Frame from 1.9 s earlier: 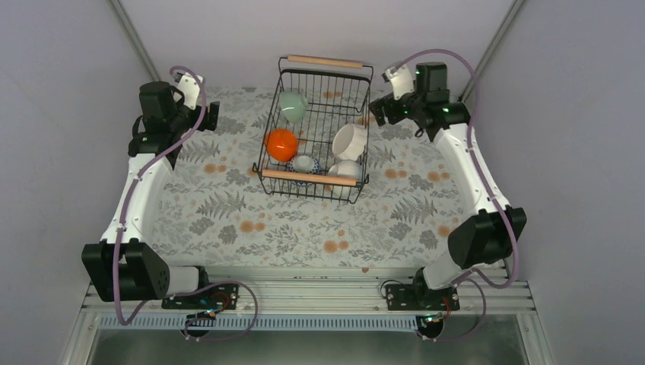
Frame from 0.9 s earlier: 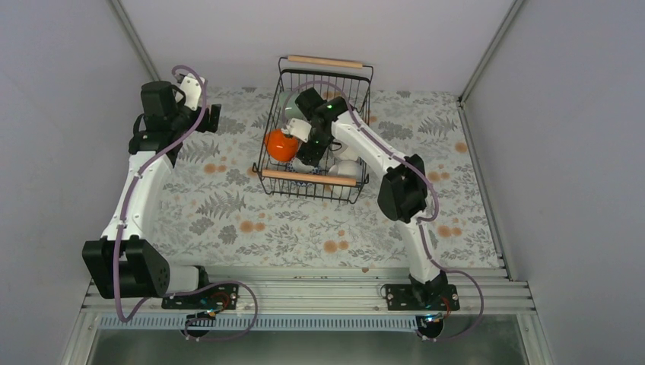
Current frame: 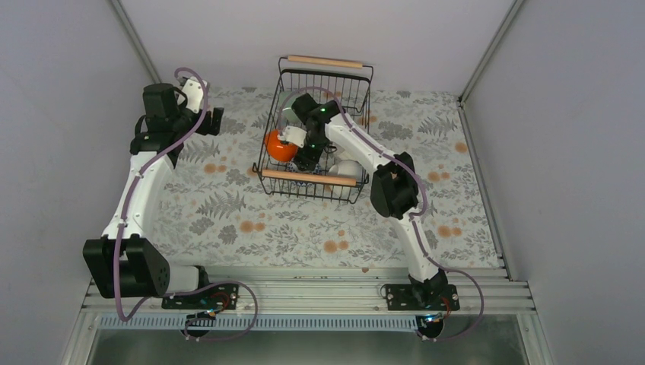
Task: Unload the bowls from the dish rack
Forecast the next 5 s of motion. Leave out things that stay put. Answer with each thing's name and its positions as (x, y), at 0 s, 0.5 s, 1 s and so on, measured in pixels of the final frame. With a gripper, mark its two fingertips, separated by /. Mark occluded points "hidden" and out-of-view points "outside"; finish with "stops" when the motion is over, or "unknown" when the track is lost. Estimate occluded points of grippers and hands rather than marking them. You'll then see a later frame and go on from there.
blue-and-white patterned bowl: (303, 169) (303, 169) (304, 169) (307, 170) (313, 171) (314, 169) (317, 162) (316, 152) (311, 122) (303, 104) (300, 99)
robot's left gripper: (188, 98)/(222, 110) (192, 99)/(225, 112) (195, 99)/(228, 113) (198, 101)/(230, 115) (201, 103)/(232, 118) (203, 104)/(233, 119) (205, 104)/(235, 119) (218, 80)/(244, 101) (245, 88)/(257, 103) (267, 95)/(273, 106) (284, 96)/(289, 105)
robot's right gripper: (301, 170)/(309, 151) (299, 169)/(304, 157) (301, 171)/(307, 157) (305, 171)/(311, 157) (310, 175)/(318, 157) (314, 170)/(320, 159) (315, 168)/(321, 157) (314, 152)/(321, 141) (312, 120)/(321, 109) (306, 105)/(316, 95) (305, 99)/(315, 88)

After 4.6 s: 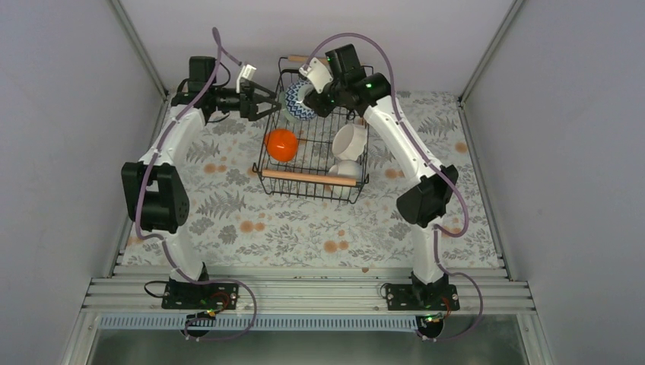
blue-and-white patterned bowl: (300, 101) (299, 98) (296, 91) (293, 89) (293, 94) (265, 82) (216, 56) (183, 111) (180, 141) (185, 147) (188, 147)
robot's left gripper: (275, 95)/(280, 106) (286, 97)/(291, 105) (298, 98)/(299, 103) (295, 97)/(295, 99) (296, 98)/(296, 100) (296, 100)/(296, 101) (241, 61)/(241, 62) (201, 124)/(202, 124) (192, 142)/(194, 142) (199, 154)/(201, 155) (198, 151)/(205, 154)
robot's right gripper: (305, 102)/(316, 92) (304, 99)/(315, 88) (301, 91)/(312, 81) (298, 94)/(309, 84) (299, 98)/(313, 85) (304, 100)/(322, 84) (316, 100)/(337, 80) (304, 120)/(321, 102) (299, 133)/(314, 117) (289, 142)/(304, 127) (286, 146)/(302, 130)

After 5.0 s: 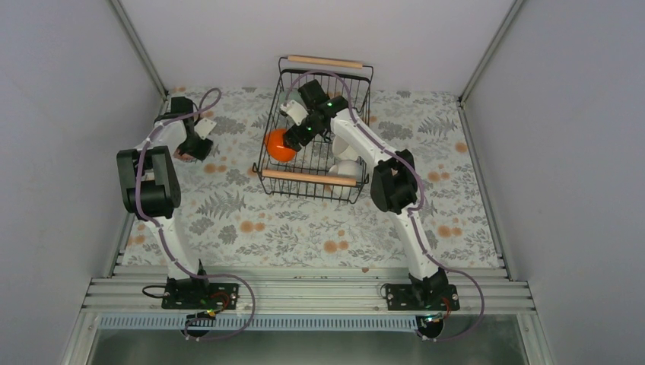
orange bowl: (282, 145) (282, 145) (282, 145) (281, 146) (282, 146) (286, 143) (297, 142) (312, 150) stops
robot's left gripper: (198, 151)/(206, 155) (197, 139)/(213, 146) (201, 134)/(217, 142) (203, 135)/(219, 143) (204, 134)/(221, 142) (204, 126)/(221, 135) (211, 113)/(229, 121) (226, 98)/(242, 105) (232, 107)/(248, 114) (233, 107)/(250, 115) (232, 105)/(253, 115)
robot's right gripper: (285, 146)/(301, 130) (283, 147)/(299, 133) (280, 148)/(294, 135) (283, 145)/(293, 136) (284, 144)/(293, 136) (289, 142)/(298, 134) (297, 135)/(304, 128) (301, 134)/(313, 122) (307, 138)/(323, 123) (310, 146)/(326, 132) (308, 154)/(322, 140)

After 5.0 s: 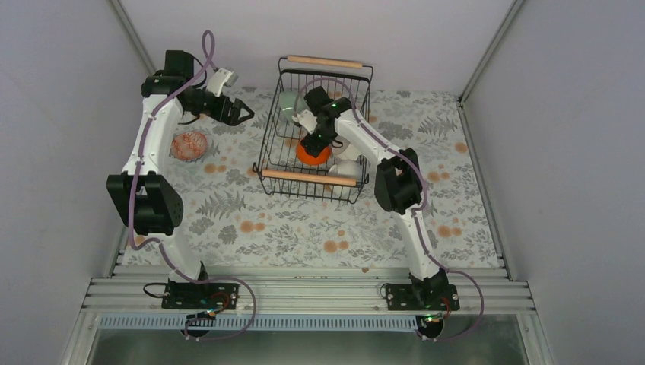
robot's left gripper: (232, 105)/(253, 115) (233, 107)/(254, 117) (233, 107)/(253, 117) (233, 107)/(254, 117) (234, 108)/(254, 118) (236, 109)/(255, 118) (243, 95)/(260, 105) (248, 91)/(262, 101) (250, 92)/(263, 102) (251, 96)/(264, 105) (251, 97)/(264, 107)
robot's right gripper: (308, 154)/(322, 140) (308, 152)/(322, 138) (307, 150)/(321, 136) (306, 148)/(320, 134) (306, 145)/(317, 135) (307, 143)/(316, 135) (312, 138)/(322, 130) (311, 134)/(325, 121) (302, 141)/(317, 127) (299, 143)/(314, 129) (295, 148)/(309, 134)

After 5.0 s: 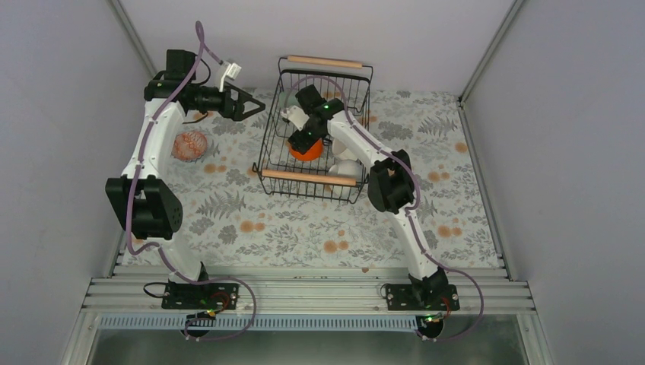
orange bowl: (305, 147) (305, 147) (310, 145) (315, 144) (319, 137) (321, 138) (321, 138) (321, 138) (321, 136) (321, 130) (321, 126)
robot's right gripper: (295, 148)/(309, 134) (295, 148)/(310, 133) (302, 142)/(318, 126) (304, 139)/(323, 123) (313, 134)/(333, 118) (300, 140)/(318, 120) (303, 154)/(321, 132) (301, 156)/(317, 133) (303, 153)/(318, 129) (307, 148)/(321, 125) (313, 145)/(325, 122)

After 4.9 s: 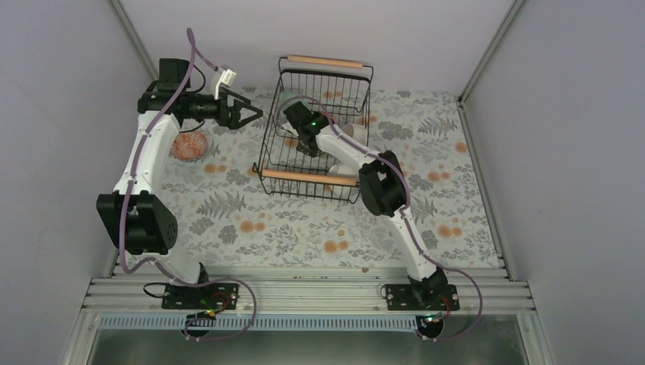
orange bowl: (321, 126) (321, 124) (322, 124) (324, 123) (324, 123) (324, 121) (326, 115) (341, 82) (389, 63) (384, 113) (380, 147)
robot's right gripper: (312, 146)/(324, 122) (316, 139)/(324, 123) (315, 141)/(325, 121) (313, 140)/(324, 121) (313, 137)/(324, 118) (315, 133)/(324, 118) (316, 131)/(325, 116) (324, 95)/(339, 81) (391, 74)/(412, 69) (383, 124)/(397, 125) (375, 147)/(387, 150)

